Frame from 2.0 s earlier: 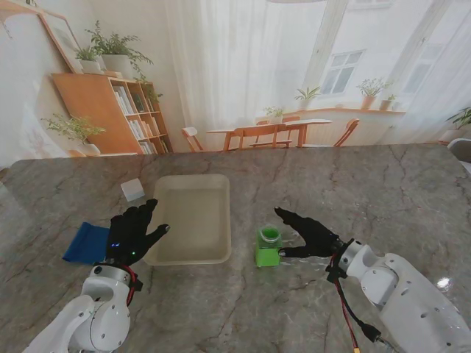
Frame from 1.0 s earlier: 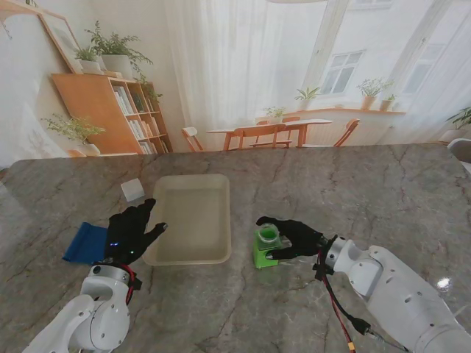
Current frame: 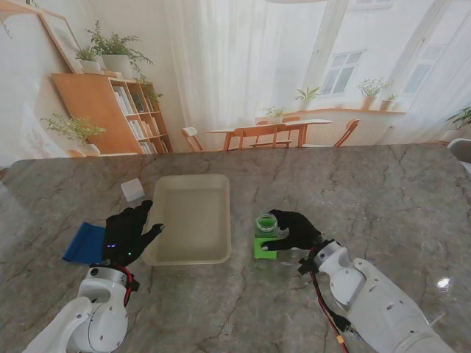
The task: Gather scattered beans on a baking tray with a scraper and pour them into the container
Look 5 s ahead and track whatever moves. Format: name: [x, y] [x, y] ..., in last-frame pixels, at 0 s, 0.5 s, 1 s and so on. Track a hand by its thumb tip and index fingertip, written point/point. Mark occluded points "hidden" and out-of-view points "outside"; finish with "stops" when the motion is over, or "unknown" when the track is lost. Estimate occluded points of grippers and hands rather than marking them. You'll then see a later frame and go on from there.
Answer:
clear jar with green contents: [266, 238] [268, 227] [258, 219] [254, 218] [251, 218] [251, 216] stops
left robot hand: [161, 227]/[149, 201] [157, 226]/[144, 201] [138, 221]/[128, 196] [116, 211]/[112, 182] [111, 206]/[103, 179] [120, 202]/[114, 176] [129, 198]/[124, 172] [136, 199]/[134, 173] [141, 203]/[142, 178] [139, 206]/[143, 183] [137, 209]/[143, 187]
right robot hand: [263, 247]/[267, 213] [263, 238]/[271, 203] [251, 232]/[259, 195] [247, 232]/[256, 193] [244, 231]/[252, 193] [244, 228]/[254, 192] [245, 225]/[256, 190] stops

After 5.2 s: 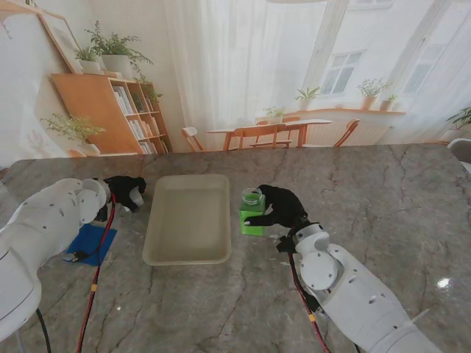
clear jar with green contents: [252, 213] [252, 213] [252, 213] [252, 212] [250, 212] [244, 218] [241, 225] [245, 225] stops
white square lid: [132, 197] [131, 196] [127, 185] [139, 179] [166, 177] [196, 187] [224, 203] [235, 213] [238, 215] stops
left robot hand: [136, 210]/[143, 189] [135, 210]/[141, 188] [130, 197]/[135, 175] [141, 193]/[149, 169] [168, 195]/[177, 166] [198, 207]/[209, 176] [226, 223]/[238, 192] [236, 234]/[250, 202] [238, 236]/[254, 204] [238, 232]/[254, 202] [242, 232]/[258, 201]
right robot hand: [246, 222]/[258, 188] [246, 222]/[258, 188] [246, 222]/[258, 188] [246, 221]/[258, 187] [243, 223]/[255, 187] [238, 230]/[247, 193] [235, 239]/[241, 201] [237, 239]/[246, 201] stops

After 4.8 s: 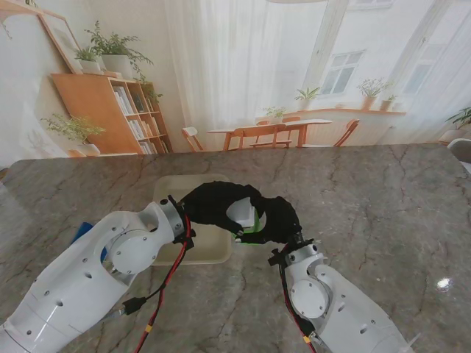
left robot hand: [241, 232]/[256, 202] [244, 230]/[261, 200] [245, 234]/[266, 191] [245, 230]/[260, 191] [246, 226]/[255, 192] [241, 230]/[263, 199] [233, 224]/[263, 203] [237, 222]/[246, 175] [242, 225]/[244, 178] [248, 230]/[246, 187] [241, 235]/[258, 194]

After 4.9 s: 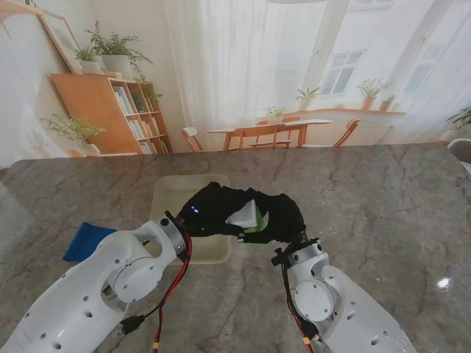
left robot hand: [242, 234]/[258, 195] [237, 238]/[259, 193] [244, 224]/[245, 184] [254, 220]/[239, 186] [258, 225]/[247, 192] [249, 229]/[261, 198] [245, 230]/[259, 210] [243, 231]/[253, 218] [243, 230]/[259, 213] [246, 229]/[264, 202] [250, 229]/[264, 193]

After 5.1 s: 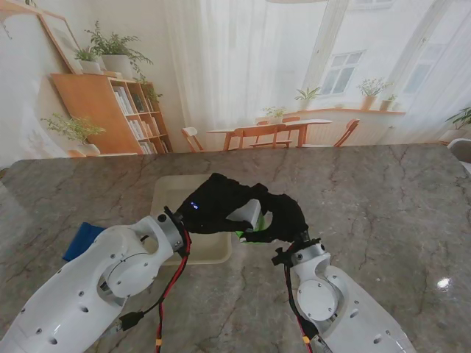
clear jar with green contents: [249, 222] [249, 222] [249, 222] [258, 219] [274, 218] [279, 221] [279, 227] [281, 229] stops
white square lid: [244, 213] [244, 212] [245, 211] [256, 204] [274, 200] [279, 202] [280, 211] [283, 214] stops
left robot hand: [251, 229]/[264, 191] [255, 228]/[262, 183] [236, 205]/[230, 157] [189, 201]/[176, 163] [165, 217]/[150, 192] [157, 224]/[142, 204] [154, 224]/[139, 204] [151, 223]/[135, 203] stops
right robot hand: [241, 239]/[252, 195] [241, 238]/[251, 195] [242, 238]/[252, 194] [251, 231]/[266, 189] [265, 224]/[286, 188] [271, 226]/[291, 192] [273, 234]/[289, 199] [277, 236]/[288, 202] [278, 238]/[285, 203] [287, 242]/[292, 204] [300, 246]/[302, 206]

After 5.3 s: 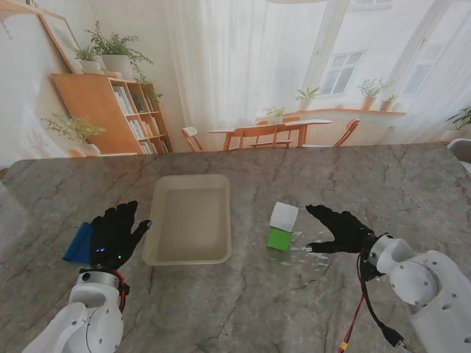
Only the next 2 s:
left robot hand: [150, 223]/[134, 202] [153, 222]/[138, 201] [158, 214]/[148, 193] [164, 205]/[158, 188] [166, 205]/[161, 189]
right robot hand: [307, 249]/[308, 207] [325, 226]/[335, 188] [313, 205]/[329, 175] [297, 206]/[306, 182] [295, 206]/[303, 182]

